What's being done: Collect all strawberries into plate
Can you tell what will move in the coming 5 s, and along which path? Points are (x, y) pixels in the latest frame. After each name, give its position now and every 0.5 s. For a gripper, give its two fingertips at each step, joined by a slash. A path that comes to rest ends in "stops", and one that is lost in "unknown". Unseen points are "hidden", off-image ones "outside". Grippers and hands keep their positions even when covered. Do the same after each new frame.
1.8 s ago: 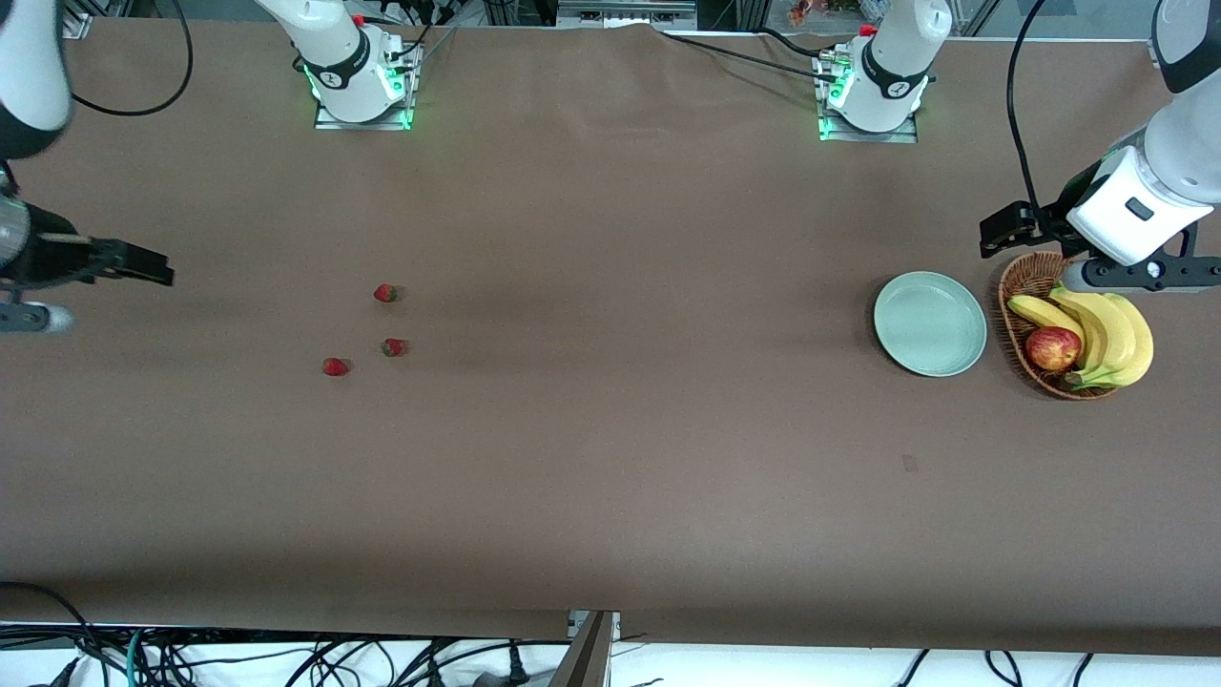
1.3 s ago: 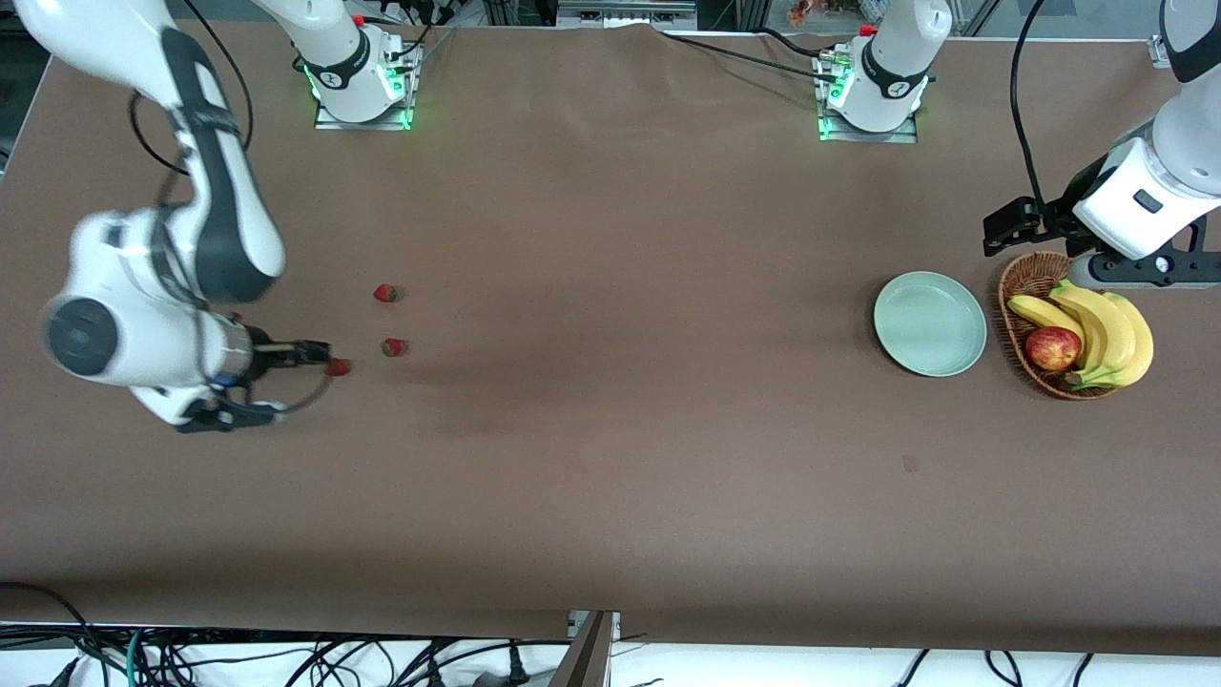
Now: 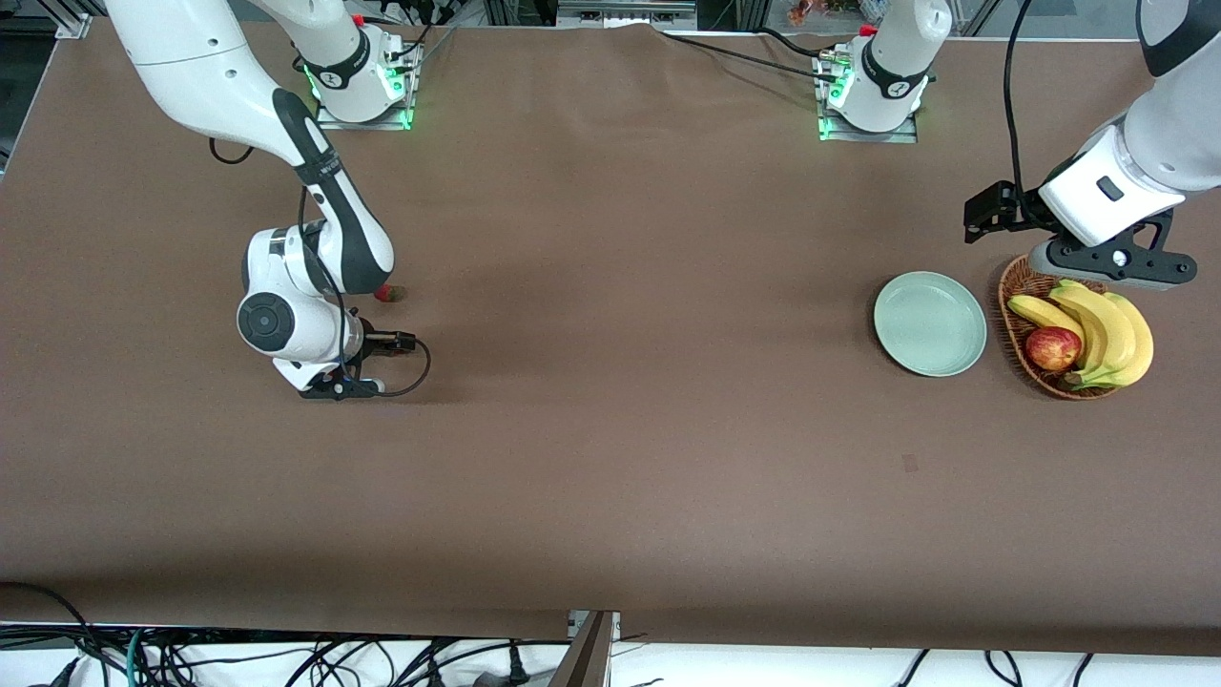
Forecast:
red strawberry: hidden hidden hidden (422, 346) (536, 342) (651, 337) hidden hidden (738, 305) stops
robot's left gripper: (970, 235)/(1045, 246) (970, 233)/(1045, 245) (970, 233)/(1045, 245) (963, 232)/(1039, 244) (963, 231)/(1039, 244) (963, 231)/(1039, 244) (965, 231)/(1040, 244) (964, 229)/(1039, 242) (934, 212)/(1006, 229) (829, 276)/(889, 295) (745, 329)/(796, 337)
robot's right gripper: (356, 347)/(403, 346) (363, 345)/(407, 344) (377, 346)/(402, 345) (383, 350)/(400, 349) (469, 372)/(487, 373) (640, 348)/(659, 350) (715, 316)/(732, 315) (719, 310)/(749, 307) (606, 358)/(664, 360) (466, 387)/(527, 391) (348, 375)/(406, 377)

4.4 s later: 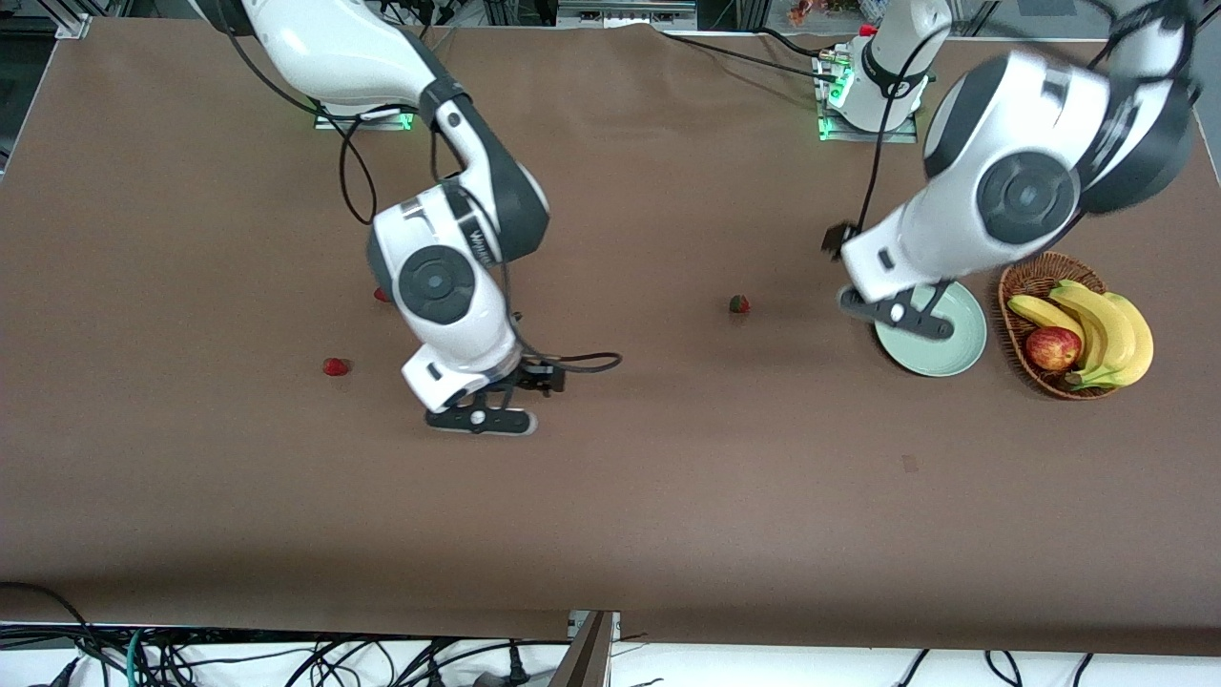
red strawberry: (738, 305) (738, 305) hidden hidden hidden hidden hidden hidden (931, 359) hidden hidden
red strawberry: (385, 294) hidden (385, 294) hidden hidden hidden hidden hidden (675, 351) (710, 323) (720, 316)
robot's left gripper: (840, 252)/(902, 273) (756, 327)/(809, 338) (714, 311)/(762, 316) (709, 300)/(756, 307) (723, 302)/(747, 306) (775, 312)/(796, 315) (909, 344)/(929, 352) (919, 349)/(942, 361) (915, 344)/(960, 368) (890, 337)/(935, 364) (860, 332)/(903, 359)
robot's right gripper: (485, 387)/(545, 391) (357, 379)/(416, 380) (334, 342)/(385, 347) (350, 294)/(397, 298) (360, 291)/(405, 294) (369, 292)/(400, 295) (376, 296)/(395, 298) (485, 342)/(506, 345) (645, 353)/(664, 359) (720, 313)/(739, 318) (683, 330)/(726, 343)

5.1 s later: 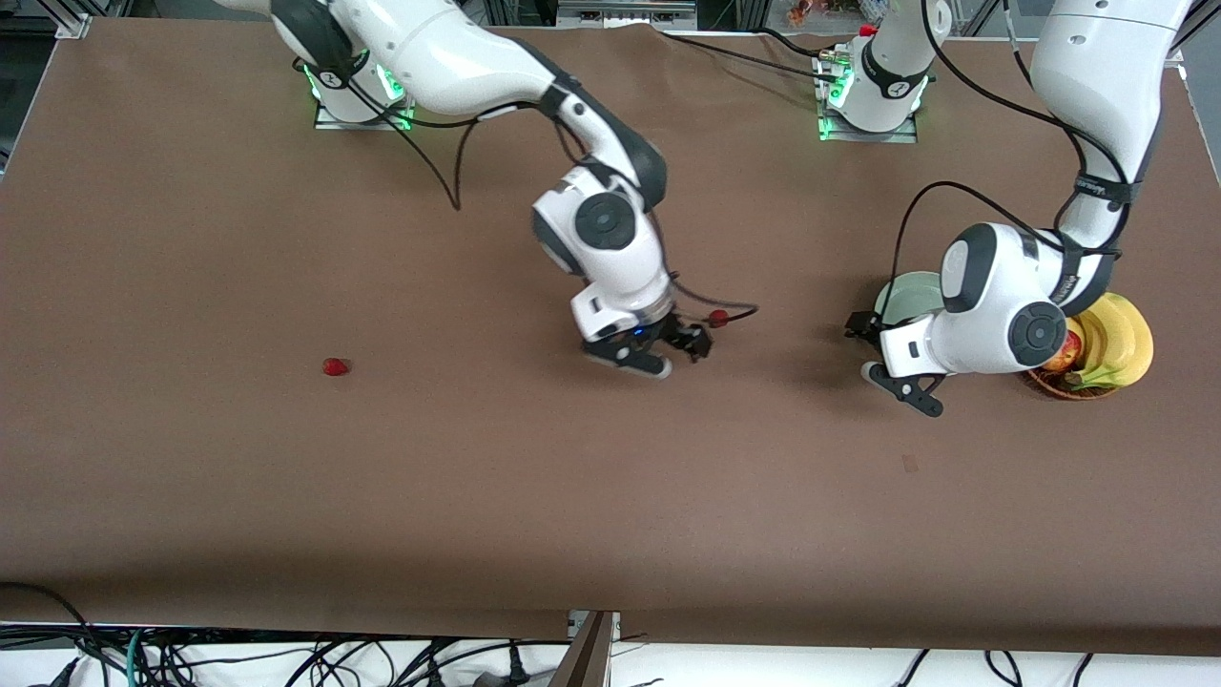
red strawberry: (719, 317) hidden hidden hidden hidden hidden (952, 347) hidden hidden hidden (958, 334)
red strawberry: (336, 366) hidden hidden hidden hidden hidden hidden (623, 345) (720, 313) stops
robot's left gripper: (849, 332)/(891, 359) (736, 320)/(782, 334) (697, 316)/(743, 327) (708, 326)/(731, 332) (758, 334)/(776, 339) (885, 354)/(902, 364) (941, 337)/(963, 351) (931, 333)/(974, 362) (885, 337)/(928, 366) (807, 327)/(850, 352) (718, 302)/(762, 317)
robot's right gripper: (642, 344)/(692, 359) (456, 384)/(509, 394) (324, 371)/(376, 370) (303, 364)/(353, 363) (312, 367)/(347, 366) (321, 368)/(341, 367) (424, 373)/(444, 375) (624, 342)/(643, 348) (717, 309)/(734, 314) (668, 333)/(715, 347) (458, 366)/(517, 376)

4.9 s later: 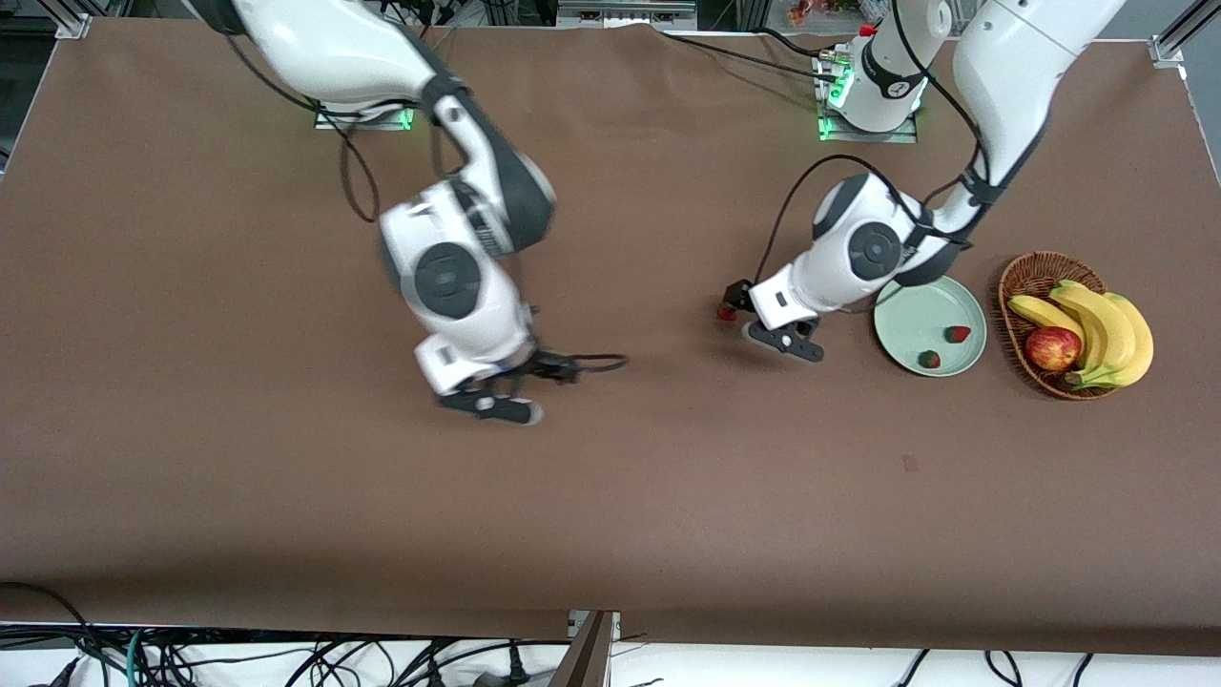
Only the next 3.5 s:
red strawberry: (725, 313) hidden hidden hidden hidden hidden hidden (900, 345)
robot's left gripper: (728, 307)/(772, 324) (702, 293)/(745, 308) (713, 305)/(737, 313) (760, 320)/(779, 326) (891, 324)/(911, 334) (895, 323)/(920, 337) (869, 318)/(916, 347) (890, 287)/(952, 319)
robot's right gripper: (495, 368)/(551, 379) (242, 325)/(309, 325) (128, 209)/(206, 212) (81, 197)/(161, 205) stops

